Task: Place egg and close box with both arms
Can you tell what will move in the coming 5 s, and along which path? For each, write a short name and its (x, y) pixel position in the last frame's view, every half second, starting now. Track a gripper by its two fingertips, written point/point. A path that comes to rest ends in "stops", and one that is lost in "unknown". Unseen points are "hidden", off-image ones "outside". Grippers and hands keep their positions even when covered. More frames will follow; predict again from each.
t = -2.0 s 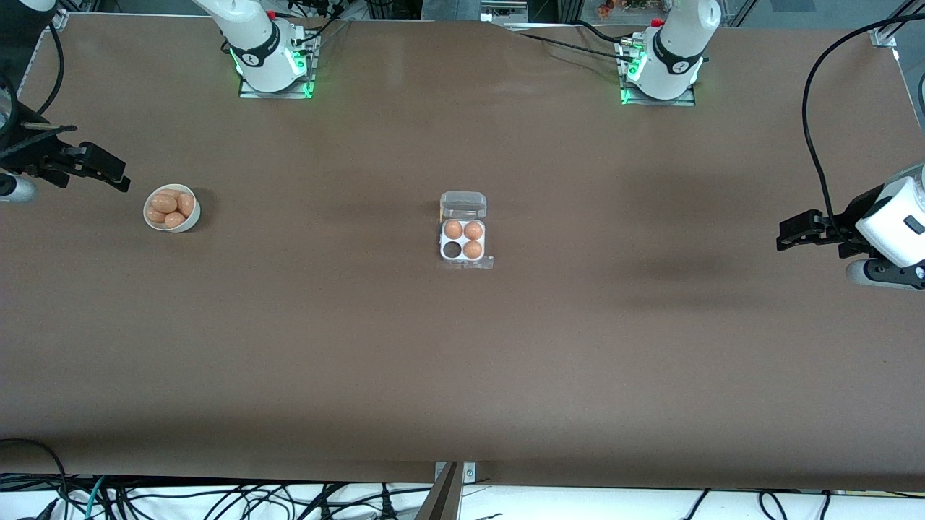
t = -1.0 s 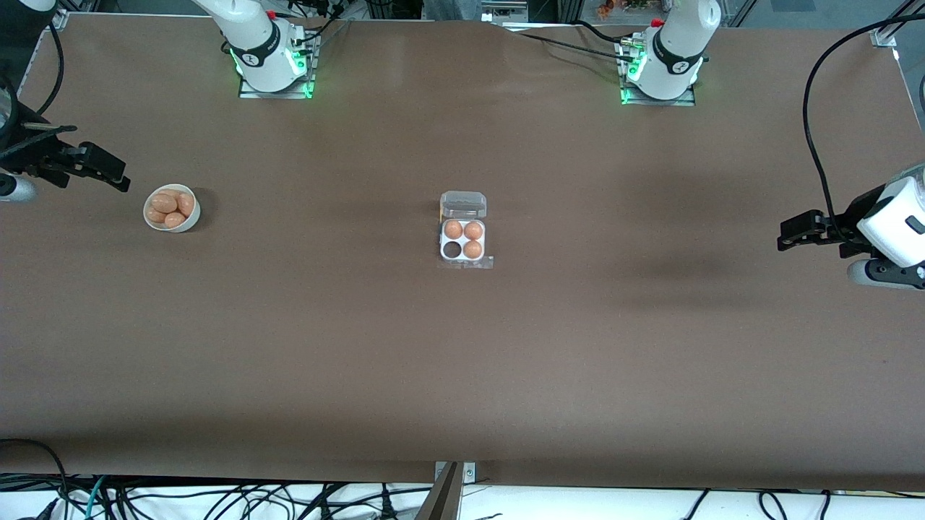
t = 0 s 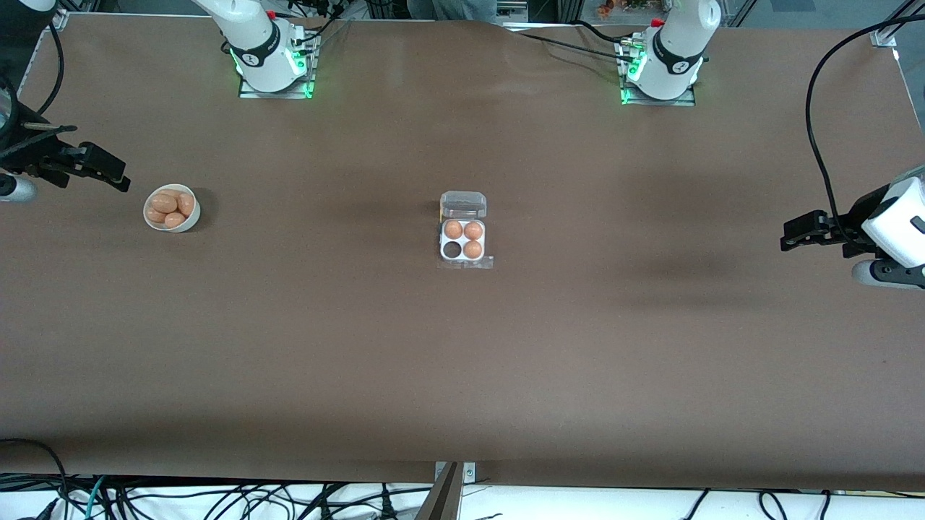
robot's right gripper: (69, 183)/(124, 187) (69, 183)/(125, 187) (70, 183)/(126, 187) (116, 202)/(166, 204) (129, 213)/(171, 215) (134, 209)/(173, 207) (143, 207)/(181, 205) (145, 206)/(181, 204) (154, 206)/(178, 205) stops

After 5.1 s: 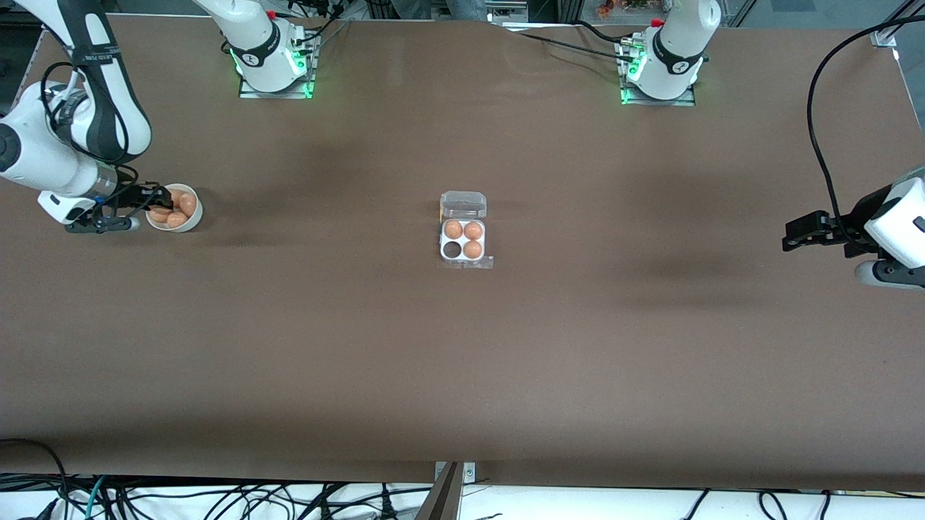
brown egg: (160, 202) (215, 217) (254, 227) hidden hidden hidden hidden hidden hidden hidden (452, 248)
robot's left gripper: (787, 245)/(845, 250) (787, 245)/(845, 250) (787, 245)/(845, 250) (787, 245)/(845, 250) (787, 245)/(845, 250) (787, 245)/(845, 250) (785, 245)/(843, 251) (786, 245)/(843, 251) (782, 246)/(840, 250) (675, 223)/(715, 222) (588, 177)/(592, 177)
robot's right gripper: (149, 207)/(169, 205) (169, 220)/(191, 220) (278, 230)/(299, 233) (380, 236)/(400, 242) (428, 234)/(447, 240) (439, 240)/(457, 246) (442, 240)/(462, 246) (436, 242)/(472, 253) (407, 263)/(444, 277) (353, 271)/(393, 286) (248, 278)/(292, 288)

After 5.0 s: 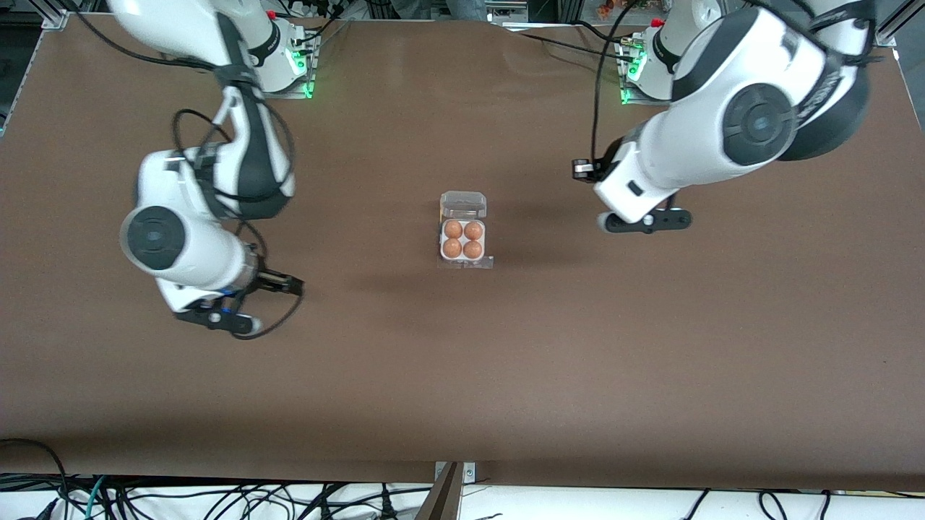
robot's left gripper: (588, 177)/(592, 177) (523, 158)/(523, 158) (502, 153)/(503, 153) (482, 161)/(482, 161) (465, 165)/(466, 165) (464, 173)/(464, 172) (469, 208)/(470, 208) (495, 245)/(510, 242) (583, 287)/(632, 278) (683, 306)/(736, 295) (753, 293)/(811, 287)
robot's right gripper: (248, 278)/(292, 288) (154, 252)/(203, 261) (109, 212)/(165, 223) (47, 181)/(106, 185) (72, 178)/(131, 181) (75, 182)/(133, 185) stops

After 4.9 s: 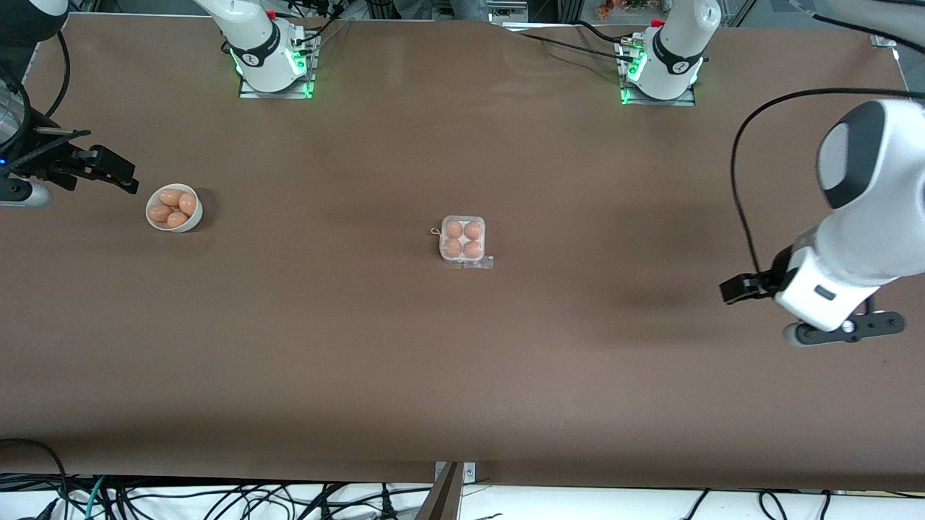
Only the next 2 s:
robot's left gripper: (730, 298)/(785, 290) (791, 284)/(852, 283) (801, 278)/(859, 276) (790, 260)/(847, 259) (786, 249)/(844, 248)

